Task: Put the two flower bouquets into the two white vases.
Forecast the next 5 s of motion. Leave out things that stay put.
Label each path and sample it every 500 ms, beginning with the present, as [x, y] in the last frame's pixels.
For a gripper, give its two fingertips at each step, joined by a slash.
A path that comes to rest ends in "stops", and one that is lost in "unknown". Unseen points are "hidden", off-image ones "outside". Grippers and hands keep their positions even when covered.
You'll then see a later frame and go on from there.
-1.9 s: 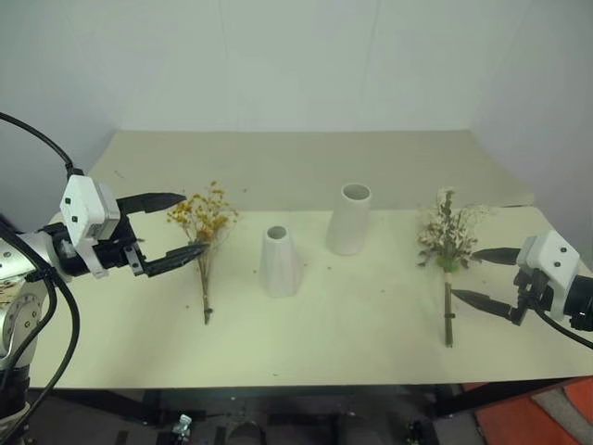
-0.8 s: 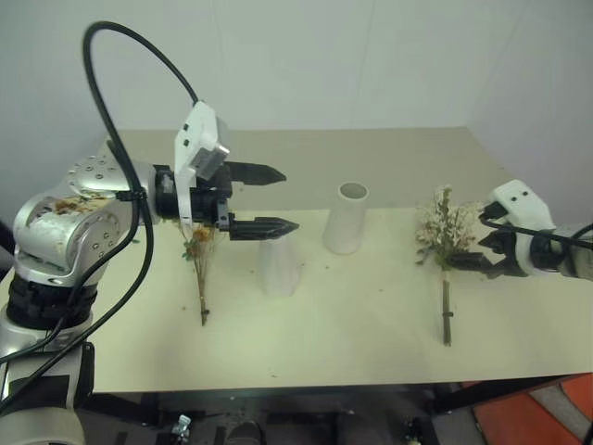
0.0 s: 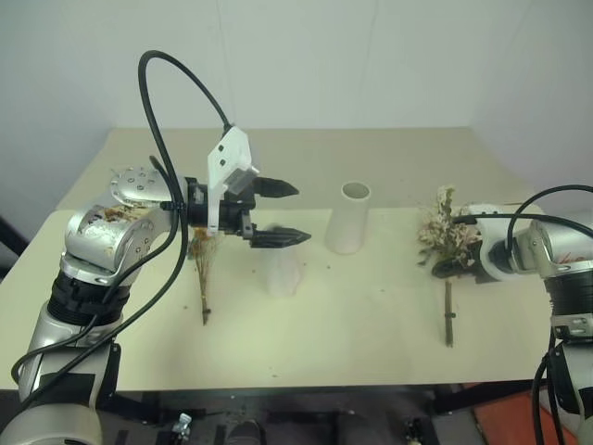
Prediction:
pink and white flower bouquet: [449, 250] [447, 239] [442, 167] [500, 11] [443, 54] [408, 85] [354, 111] [339, 125] [343, 127] [354, 126] [354, 126]
left gripper: [299, 192]/[311, 236] [283, 183]/[298, 226] [266, 172]/[284, 214] [247, 176]/[270, 214] [244, 179]/[268, 215] [240, 179]/[265, 215] [239, 181]/[264, 217] [221, 173]/[250, 207] [166, 187]/[209, 196] [197, 237]/[207, 241] [216, 256]/[225, 263]
right gripper: [449, 254]/[432, 272] [447, 251]/[436, 261] [439, 201]/[435, 206] [473, 10]/[464, 7] [397, 93]/[390, 92] [369, 135]/[362, 135] [367, 150]/[333, 156] [386, 161]/[350, 173] [394, 200]/[378, 243] [353, 210]/[343, 251] [354, 210]/[343, 250]

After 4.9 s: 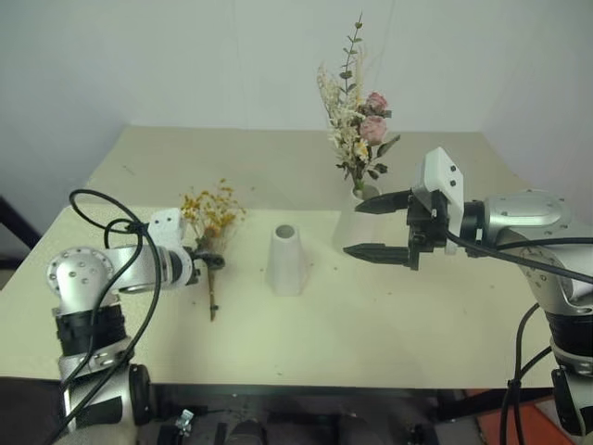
yellow flower bouquet: [211, 237] [212, 237] [191, 185] [179, 83] [222, 57] [247, 83] [258, 109] [270, 141] [279, 162] [287, 183] [286, 184]
left gripper: [215, 255]/[224, 263] [218, 258]/[227, 264] [206, 222]/[218, 228] [205, 137]/[220, 143] [247, 108]/[256, 110] [271, 138]/[279, 140] [277, 165]/[286, 167] [281, 193]/[289, 198] [276, 199]/[283, 215] [271, 206]/[277, 232] [214, 217]/[226, 248]
right gripper: [354, 210]/[343, 249] [356, 211]/[343, 251] [357, 211]/[344, 250] [361, 204]/[344, 243] [367, 200]/[345, 239] [371, 205]/[348, 242] [372, 206]/[349, 242] [373, 206]/[349, 242] [371, 210]/[349, 248] [368, 215]/[349, 254] [400, 224]/[383, 262]

